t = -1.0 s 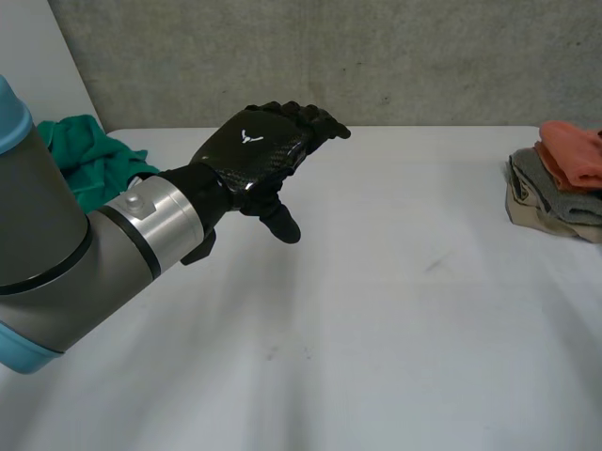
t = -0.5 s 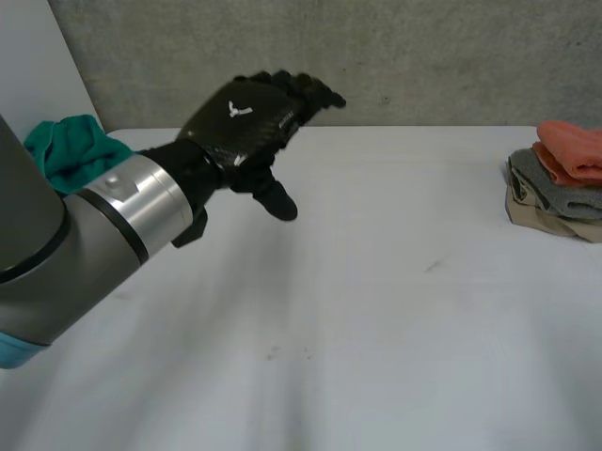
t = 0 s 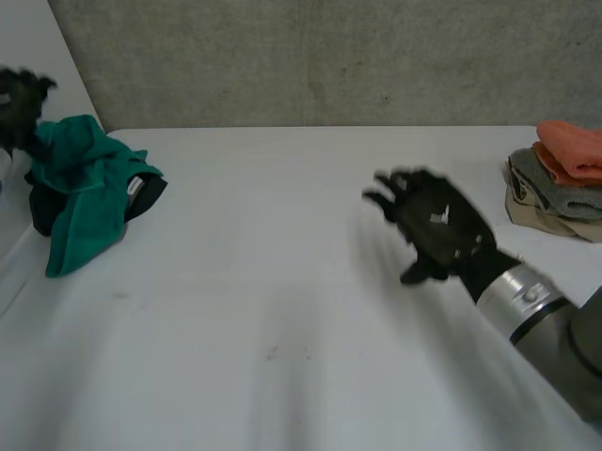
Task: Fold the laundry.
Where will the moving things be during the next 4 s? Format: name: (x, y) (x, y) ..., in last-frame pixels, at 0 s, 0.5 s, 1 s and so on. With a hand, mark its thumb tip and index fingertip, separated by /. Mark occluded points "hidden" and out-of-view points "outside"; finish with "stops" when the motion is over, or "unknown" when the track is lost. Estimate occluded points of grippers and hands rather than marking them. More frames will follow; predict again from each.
green towel: (90, 189) (90, 185) (145, 199) (199, 212) (254, 225) (305, 249) (346, 268) stops
black cloth: (92, 199) (92, 199) (90, 198) (87, 197) (85, 195) (87, 195) (89, 195) (89, 195) (75, 195)
left robot hand: (44, 154)/(55, 85) (75, 184)/(78, 158) (115, 194)/(122, 165) (156, 205)/(165, 172) (196, 215)/(209, 179) (260, 216)/(282, 150) (251, 199)/(271, 113) (179, 212)/(179, 188) (62, 193)/(59, 156)
right robot hand: (404, 280)/(364, 195) (420, 321)/(376, 243) (431, 315)/(391, 237) (442, 309)/(406, 231) (452, 303)/(420, 225) (468, 294)/(443, 213) (472, 289)/(450, 207) (423, 343)/(380, 260) (424, 343)/(382, 260)

